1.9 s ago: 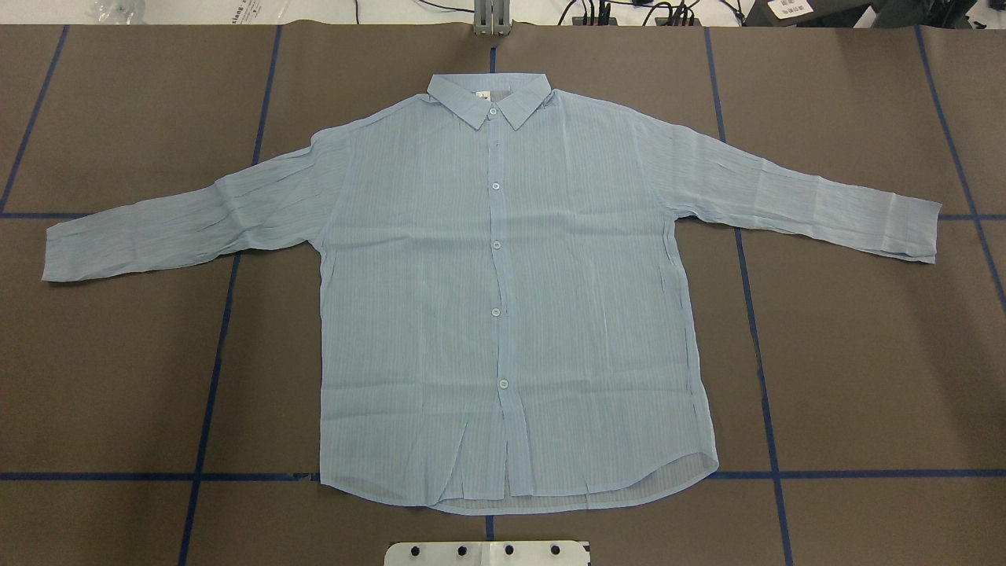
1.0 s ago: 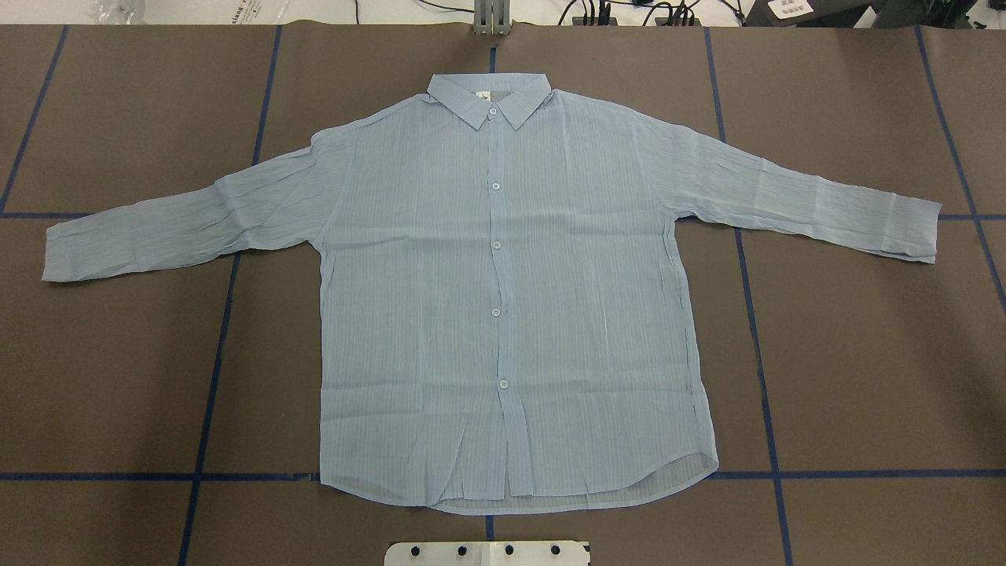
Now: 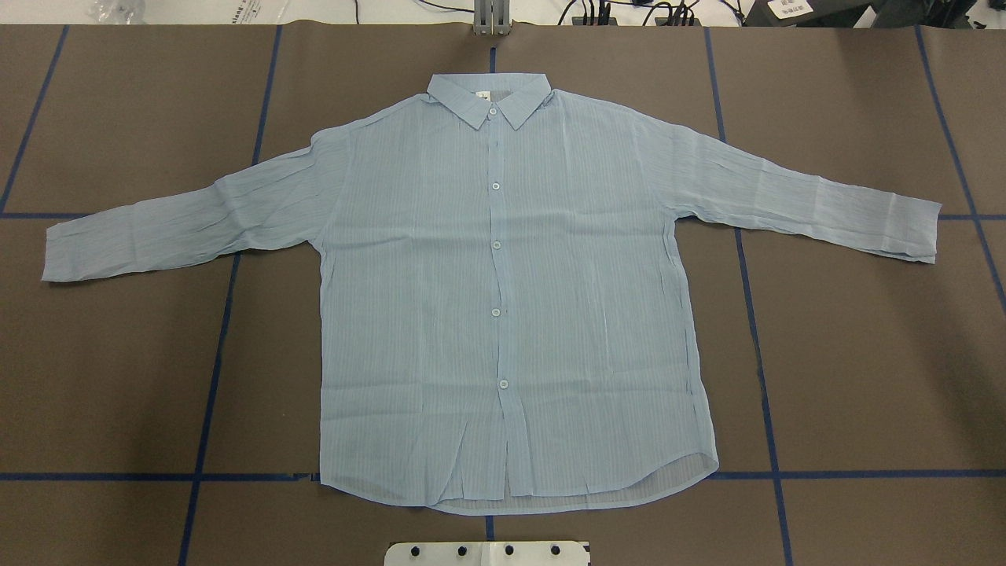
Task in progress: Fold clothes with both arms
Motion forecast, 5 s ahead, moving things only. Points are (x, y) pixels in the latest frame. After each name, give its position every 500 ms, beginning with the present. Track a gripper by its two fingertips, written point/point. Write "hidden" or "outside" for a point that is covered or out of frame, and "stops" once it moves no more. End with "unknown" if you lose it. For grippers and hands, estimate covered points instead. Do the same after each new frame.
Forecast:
robot's right gripper: outside (995, 148)/outside (908, 189)/(960, 184) (911, 211)/(952, 207) (914, 218)/(946, 208) (920, 215)/(948, 205) (930, 209)/(954, 200) (921, 197)/(942, 190) (924, 206)/(945, 199) (929, 208)/(941, 204) (936, 197)/(936, 197)

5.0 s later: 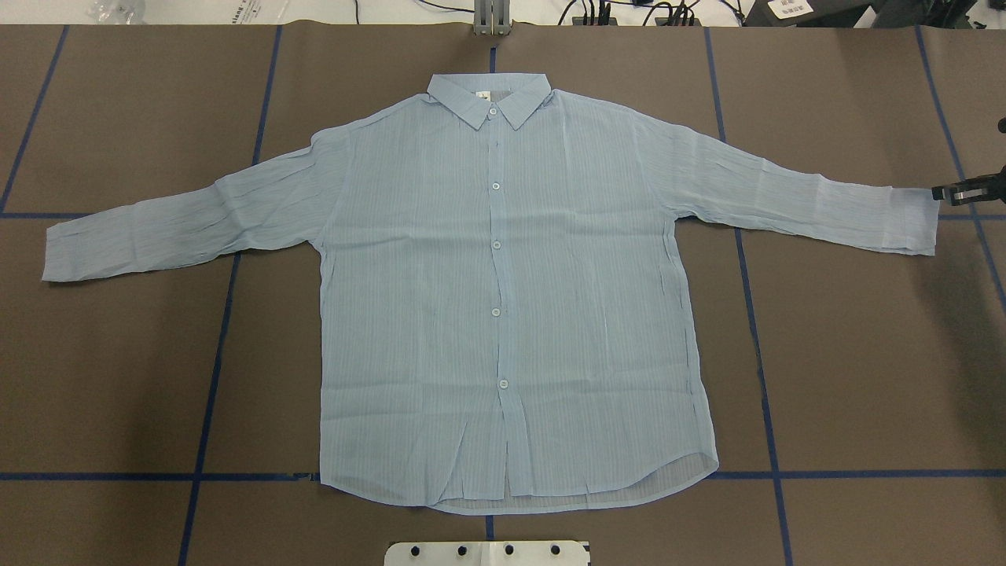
light blue button-up shirt: (503, 288) (502, 287) (497, 286) (486, 288) (479, 291) stops
robot's right gripper: (935, 193)/(935, 193) (915, 142)/(915, 142) (808, 99)/(808, 99) (623, 102)/(623, 102) (504, 93)/(504, 93) (446, 100)/(446, 100) (407, 124)/(407, 124) (400, 149)/(403, 149) (356, 130)/(410, 140) (403, 85)/(466, 95) (566, 61)/(630, 61)

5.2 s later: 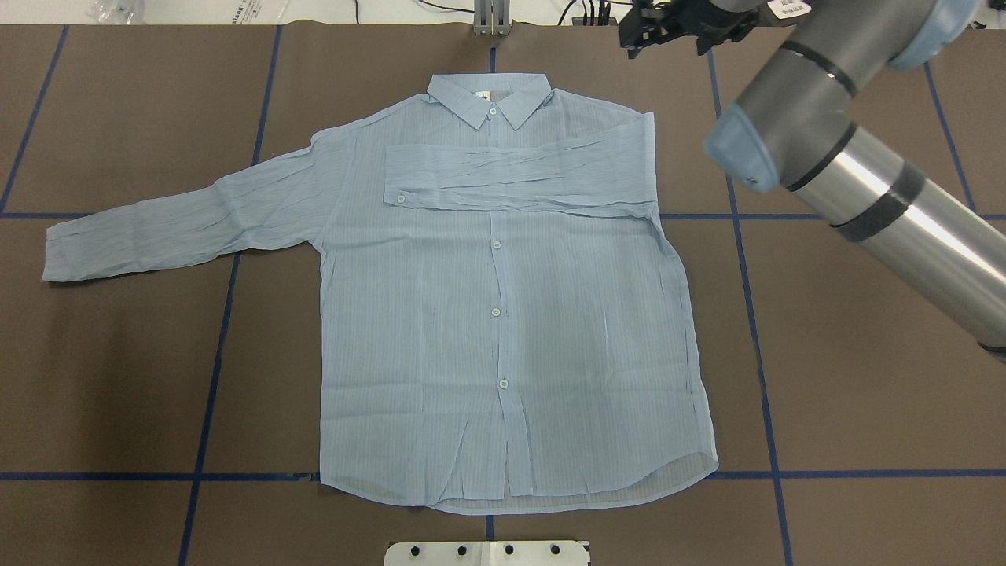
robot's left gripper: outside outside outside/(42, 229) (37, 248)/(66, 249) (37, 262)/(66, 263) (43, 272)/(72, 273) (41, 276)/(71, 277) (44, 277)/(68, 278) (55, 279)/(55, 279) (83, 252)/(83, 252) (182, 174)/(182, 174)
robot's right gripper: (636, 53)/(699, 50) (794, 68)/(853, 58) (822, 76)/(881, 66) stops

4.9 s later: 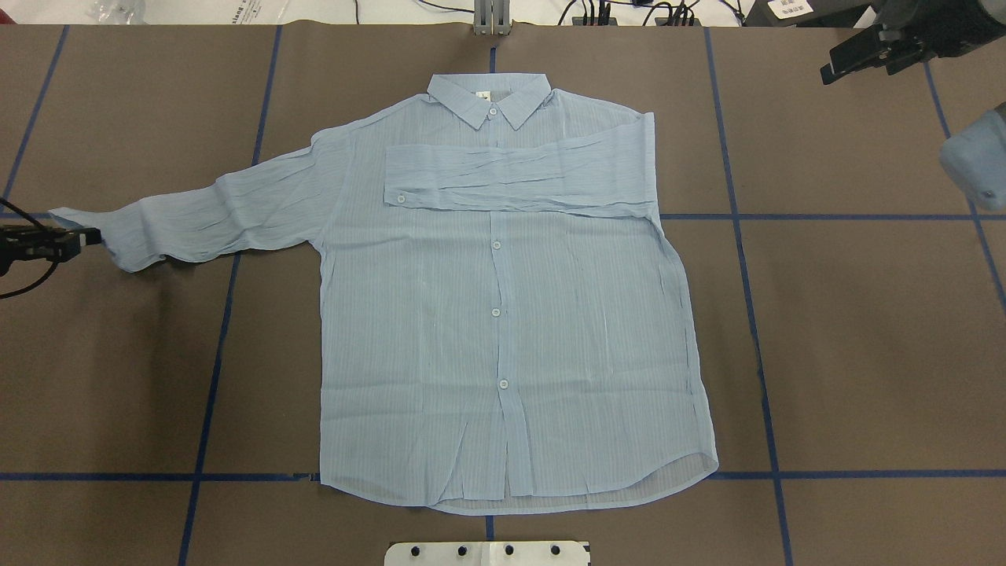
light blue button-up shirt: (481, 292) (498, 296) (505, 299) stops
robot's left gripper: (157, 191)/(157, 191) (336, 130)/(336, 130) (474, 147)/(474, 147) (554, 177)/(554, 177) (573, 213)/(573, 213) (575, 224)/(594, 223) (554, 224)/(609, 224) (450, 238)/(504, 247) (336, 296)/(391, 302) (305, 429)/(361, 428) (310, 491)/(360, 486)
robot's right gripper: (825, 78)/(885, 68) (825, 78)/(885, 69) (826, 79)/(886, 70) (825, 78)/(885, 71) (825, 78)/(885, 71) (824, 78)/(884, 71) (812, 78)/(873, 74) (733, 126)/(796, 130) (702, 259)/(767, 268) (678, 353)/(744, 363) (674, 363)/(740, 372)

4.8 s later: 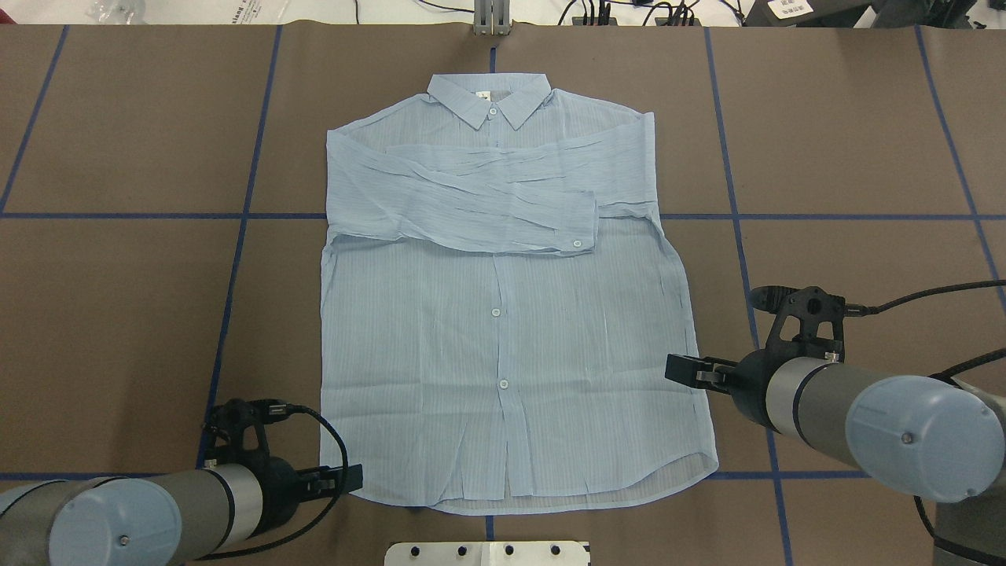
robot's left gripper: (307, 474)/(362, 469) (316, 495)/(358, 490) (322, 486)/(351, 482) (317, 473)/(341, 470) (339, 472)/(347, 471) (355, 469)/(356, 469) stops
robot's right gripper: (674, 362)/(740, 371) (674, 363)/(740, 372) (674, 361)/(739, 371) (673, 361)/(739, 370) (674, 363)/(739, 372) (689, 377)/(753, 385) (721, 404)/(777, 413) (718, 431)/(764, 439) (700, 441)/(737, 447) (693, 441)/(722, 445) (706, 442)/(709, 442)

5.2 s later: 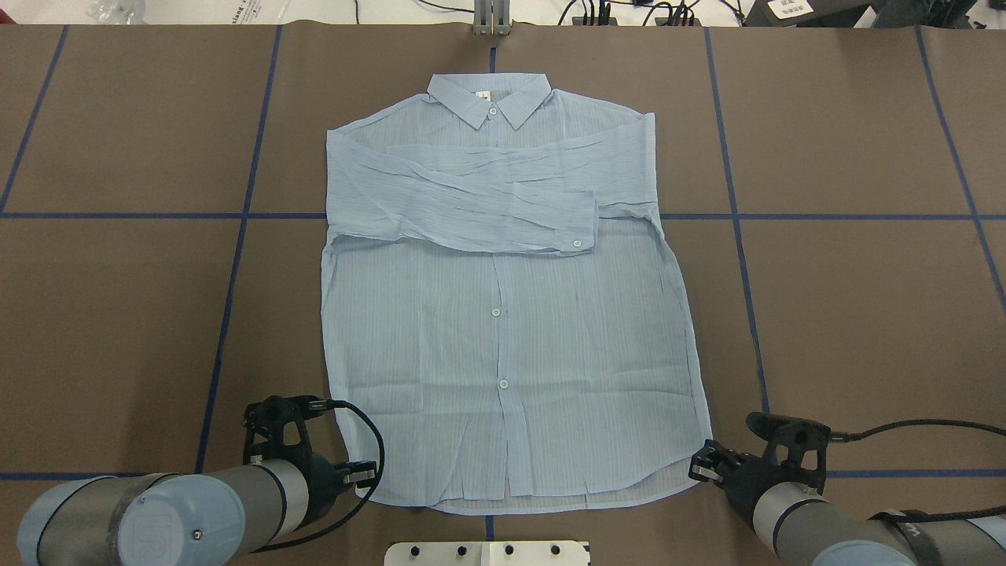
light blue button-up shirt: (509, 302) (516, 312) (534, 352) (525, 317) (516, 282) (510, 265) (509, 261) stops
robot's left gripper: (362, 467)/(362, 467) (372, 463)/(372, 463) (345, 493)/(346, 493) (338, 407)/(338, 407) (339, 266)/(339, 266) (333, 206)/(333, 206) (337, 201)/(337, 201) (334, 197)/(334, 197) (346, 173)/(346, 173) (336, 172)/(343, 173) (293, 188)/(347, 198)
robot's right gripper: (707, 445)/(708, 445) (724, 451)/(725, 451) (779, 466)/(779, 466) (754, 413)/(754, 413) (696, 275)/(696, 275) (682, 193)/(682, 193) (682, 178)/(683, 178) (679, 168)/(680, 168) (664, 149)/(665, 149) (668, 152)/(674, 153) (650, 145)/(701, 149)

